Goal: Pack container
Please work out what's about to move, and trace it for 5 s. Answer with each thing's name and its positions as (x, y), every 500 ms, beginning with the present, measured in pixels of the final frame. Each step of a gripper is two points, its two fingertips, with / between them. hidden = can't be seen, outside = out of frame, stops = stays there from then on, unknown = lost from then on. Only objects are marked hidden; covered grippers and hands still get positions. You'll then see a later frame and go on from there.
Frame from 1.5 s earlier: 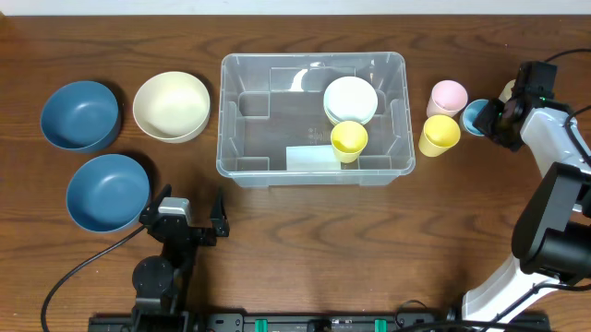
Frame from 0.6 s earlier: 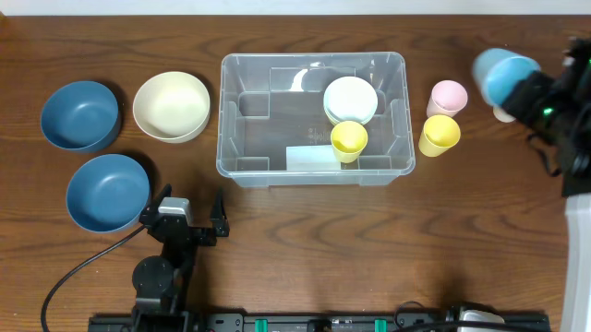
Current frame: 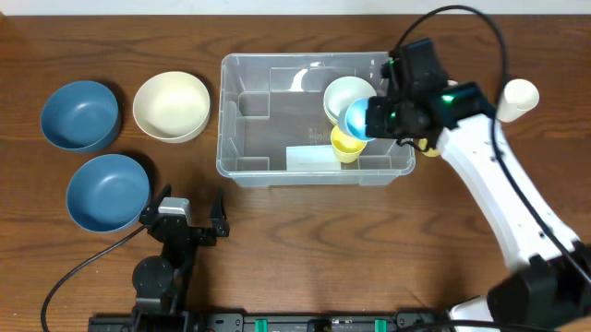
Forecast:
light blue cup: (357, 120) (354, 127) (351, 134) (348, 141) stops
cream cup: (515, 101) (515, 101) (515, 101) (515, 101) (515, 101) (514, 101) (494, 102) (446, 102) (399, 102) (359, 123) (350, 137)
robot's right gripper: (374, 122)/(374, 122) (370, 133)/(370, 133) (356, 136)/(377, 137) (463, 70)/(487, 80) (529, 88)/(547, 101) (525, 102)/(541, 115) (524, 119)/(525, 119) (532, 116)/(532, 116) (436, 92)/(436, 92) (366, 131)/(366, 131) (345, 145)/(387, 146)

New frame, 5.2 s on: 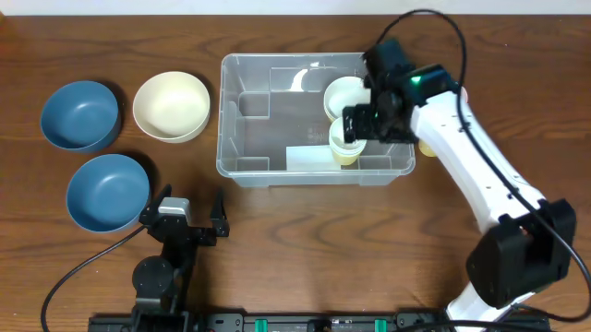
yellow cup: (440, 136) (440, 136) (440, 136) (440, 133) (441, 130) (442, 127) (447, 114) (449, 106) (448, 102) (445, 119) (459, 108)
pink cup: (447, 100) (447, 100) (447, 100) (448, 96) (449, 92) (450, 88) (453, 79) (453, 74) (442, 60) stops
robot's right gripper: (350, 131)/(392, 132) (440, 116)/(480, 129) (436, 138)/(468, 150) (441, 161)/(465, 172) (441, 156)/(465, 167) (445, 135)/(470, 147) (443, 128)/(463, 137) (448, 116)/(464, 121) (460, 114)/(460, 114) (458, 132)/(458, 132) (471, 121)/(471, 121)

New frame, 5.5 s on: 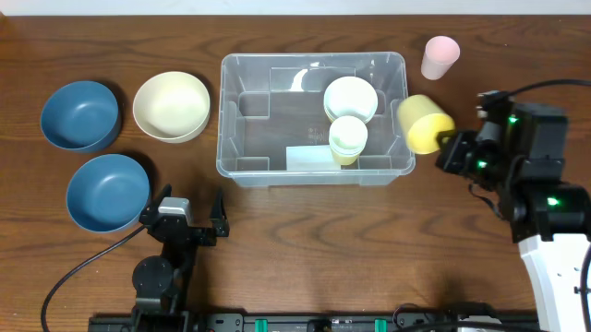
yellow cup: (425, 124) (366, 138) (359, 137) (351, 136) stops
pink cup: (440, 57) (440, 57) (440, 57) (440, 57) (440, 57) (440, 57) (440, 57) (439, 48) (439, 41) stops
robot's right gripper: (434, 136)/(434, 136) (380, 142)/(380, 142) (370, 139)/(378, 139) (367, 135)/(380, 135) (439, 77)/(462, 85) (466, 46)/(489, 57) (448, 59)/(469, 69) (438, 69)/(456, 77) (435, 72)/(451, 79) (445, 33)/(465, 39) (463, 30)/(483, 37)

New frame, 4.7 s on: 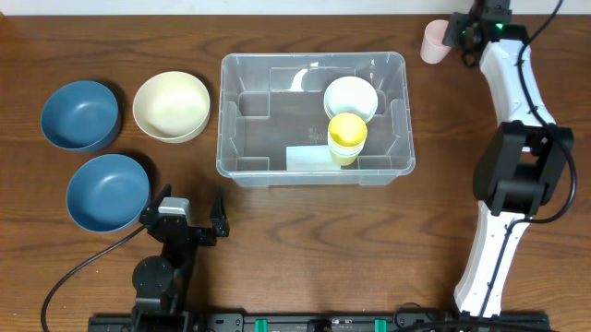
pink cup: (439, 41) (440, 41) (440, 43) (430, 34) (418, 25) (366, 64) (352, 111) (353, 119) (349, 131) stops
robot's right gripper: (455, 28)/(476, 35) (457, 37)/(477, 43) (459, 43)/(465, 45) (460, 50)/(460, 50) (462, 25)/(462, 25) (375, 73)/(375, 73) (372, 108)/(372, 108) (370, 117)/(370, 117) (345, 127)/(385, 124) (392, 89)/(447, 93) (459, 105)/(519, 119)

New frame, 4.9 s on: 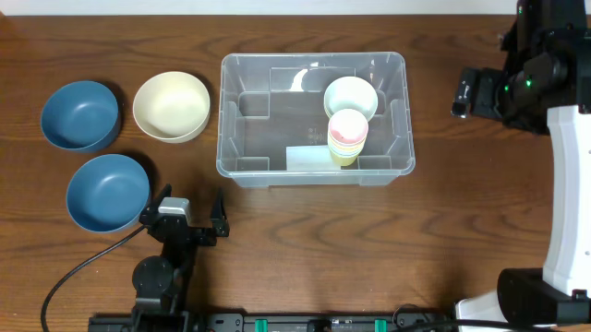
large cream bowl: (172, 107) (172, 107) (172, 107) (172, 107) (172, 107) (172, 107) (172, 107) (172, 107) (170, 103) (164, 86) (158, 68)
robot's left gripper: (172, 186)/(220, 189) (172, 186)/(220, 189) (172, 186)/(220, 189) (172, 186)/(220, 189) (179, 188)/(226, 194) (158, 148)/(213, 147) (163, 105)/(212, 96) (159, 137)/(187, 105) (176, 155)/(189, 127) (174, 147)/(175, 146) (167, 131)/(167, 130)
robot's right gripper: (457, 103)/(516, 116) (461, 110)/(522, 123) (467, 102)/(528, 115) (459, 103)/(519, 115) stops

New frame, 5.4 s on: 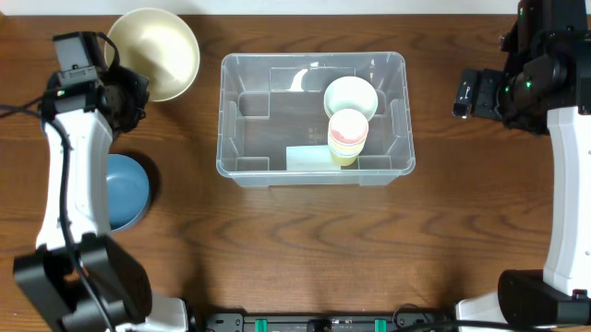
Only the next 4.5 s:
light blue cup: (348, 141) (348, 141) (348, 141) (340, 141) (332, 142) stops
cream cup: (348, 137) (348, 137) (348, 137) (341, 137) (333, 138) stops
yellow cup: (347, 135) (347, 135) (347, 135) (340, 134) (333, 134) stops
pink cup: (348, 130) (348, 130) (348, 130) (341, 129) (334, 130) stops
large cream bowl: (152, 54) (214, 63) (264, 97) (277, 116) (275, 125) stops
clear plastic container: (316, 119) (316, 119) (316, 119) (309, 119) (301, 119) stops
stack of small pale bowls: (350, 101) (350, 101) (350, 101) (345, 101) (339, 101) stops
yellow cup: (347, 146) (347, 146) (347, 146) (339, 146) (332, 146) stops
robot's left gripper: (142, 95)/(143, 94) (211, 87)/(212, 87) (235, 112)/(236, 112) (242, 129)/(243, 129) (232, 134)/(264, 128) (227, 119)/(261, 113) (143, 103)/(191, 86) (80, 90)/(120, 66) (101, 106)/(128, 93) (118, 110)/(119, 109)

